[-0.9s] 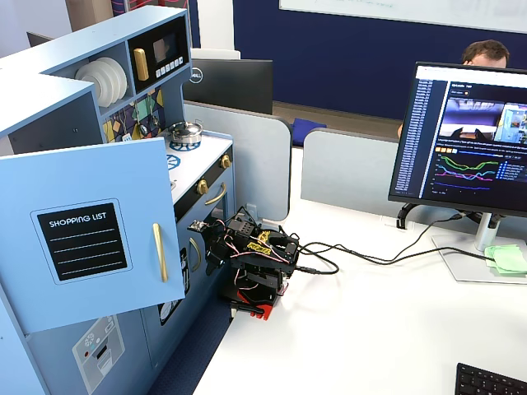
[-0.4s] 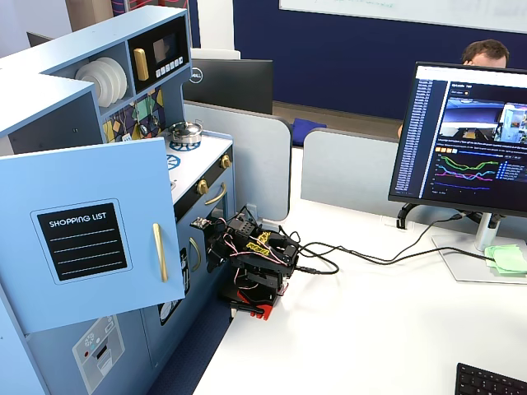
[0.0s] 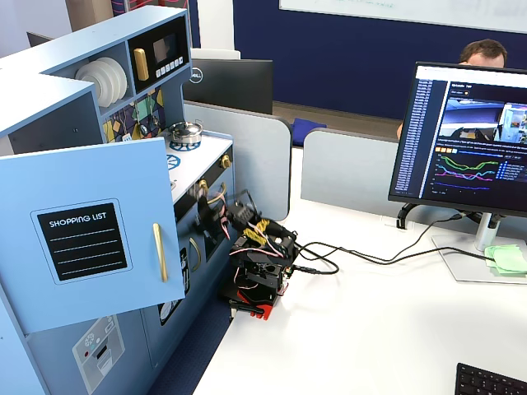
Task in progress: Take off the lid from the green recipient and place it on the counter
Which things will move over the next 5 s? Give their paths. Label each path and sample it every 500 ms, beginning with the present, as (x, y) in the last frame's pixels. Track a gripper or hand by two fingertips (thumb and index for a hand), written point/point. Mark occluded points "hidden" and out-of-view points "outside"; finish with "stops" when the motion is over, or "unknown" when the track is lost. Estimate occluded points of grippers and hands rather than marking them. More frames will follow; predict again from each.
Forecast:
green lid: hidden hidden hidden hidden hidden (161, 121) (167, 146) (169, 155) (171, 163) stops
black robot gripper: (205, 251)/(207, 249) (153, 181)/(156, 165) (146, 173)/(152, 156) (146, 168)/(150, 161) (147, 153)/(152, 147) (169, 126)/(178, 121) (175, 151)/(183, 146) (174, 160)/(183, 155) (173, 168)/(183, 163) (180, 164)/(189, 161) (189, 233)/(194, 229)
human hand: outside outside outside (521, 353)/(514, 300) outside outside (525, 329)/(519, 299) outside outside outside outside

